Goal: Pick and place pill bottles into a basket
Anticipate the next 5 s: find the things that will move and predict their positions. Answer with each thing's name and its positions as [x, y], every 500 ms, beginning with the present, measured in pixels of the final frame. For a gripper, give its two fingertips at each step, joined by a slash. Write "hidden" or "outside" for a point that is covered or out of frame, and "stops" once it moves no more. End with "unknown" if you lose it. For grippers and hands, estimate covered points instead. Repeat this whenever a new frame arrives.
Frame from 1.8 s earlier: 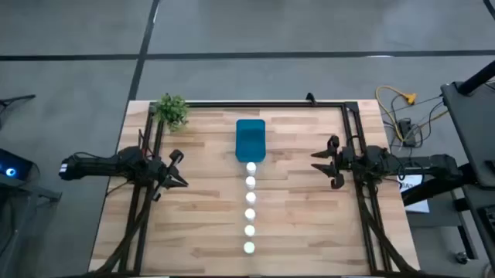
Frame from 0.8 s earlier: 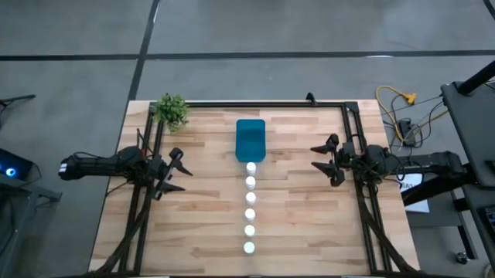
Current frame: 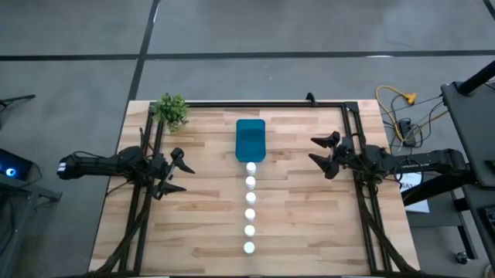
robot's right gripper: [309, 153]/[310, 139] [308, 153]/[309, 135] [292, 152]/[296, 133] [276, 156]/[279, 136] [269, 163]/[270, 143] [261, 168]/[261, 149] [253, 172]/[252, 154] [252, 175]/[251, 157] stops

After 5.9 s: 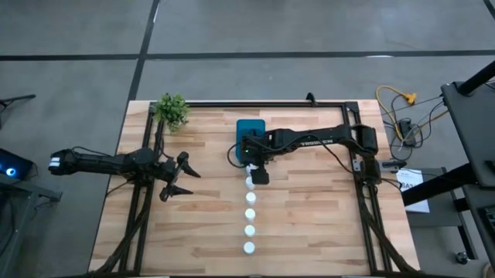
white pill bottle: [251, 169] [251, 169] [251, 169] [251, 169] [251, 169] [251, 169] [251, 169] [251, 169] [251, 169] [249, 167] [247, 160]
robot's right gripper: [251, 173]/[250, 160] [250, 173]/[249, 161] [250, 173]/[249, 161] [251, 173]/[250, 161] [251, 173]/[250, 162] [250, 173]/[250, 162] [250, 173]/[249, 162] [250, 174]/[250, 164] [251, 172]/[251, 166] [249, 171]/[249, 164] [246, 162]/[245, 155]

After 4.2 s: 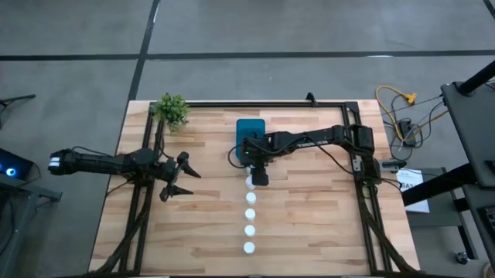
white pill bottle: [251, 169] [248, 166] [248, 152] [255, 128] [257, 127] [258, 127] [256, 129] stops
robot's right gripper: [251, 172]/[251, 166] [247, 169]/[247, 162] [248, 152]/[248, 145] [254, 130]/[255, 124] [256, 128]/[257, 122] [256, 128]/[257, 122] [255, 129]/[256, 124] [255, 130]/[256, 124] stops

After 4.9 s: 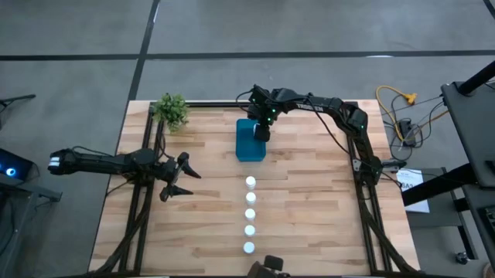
robot's right gripper: [256, 133]/[258, 127] [256, 134]/[258, 127] [256, 134]/[258, 126] [255, 132]/[257, 124] [256, 127]/[257, 119] [248, 152]/[248, 143] [250, 174]/[249, 165] [251, 172]/[250, 165] [267, 177]/[266, 170] [276, 173]/[275, 166] [277, 175]/[276, 168]

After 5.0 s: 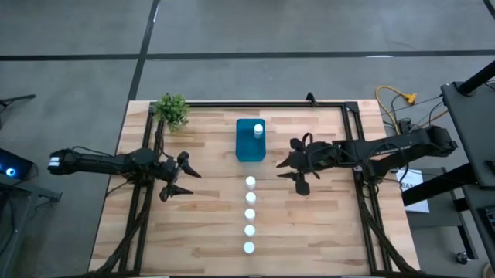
robot's left gripper: [201, 178]/[194, 192] [208, 173]/[202, 189] [224, 174]/[219, 189] [225, 172]/[220, 188] [226, 173]/[221, 189] [235, 175]/[230, 191] [246, 175]/[241, 190] [250, 173]/[246, 188] [250, 167]/[247, 182] [250, 166]/[246, 181] [254, 170]/[250, 184]
robot's right gripper: [277, 175]/[276, 168] [276, 174]/[276, 164] [280, 176]/[280, 165] [284, 174]/[284, 164] [298, 169]/[298, 160] [304, 169]/[303, 160] [304, 170]/[303, 161] stops

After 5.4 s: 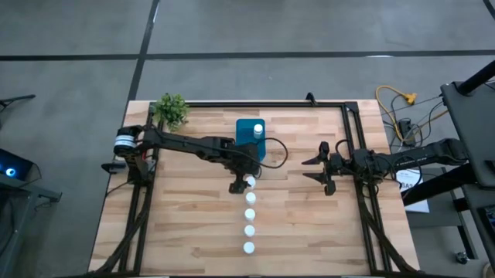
white pill bottle: [251, 183] [251, 183] [251, 183] [251, 183] [251, 183] [251, 183] [251, 183] [251, 183] [250, 180] [249, 175] [247, 170]

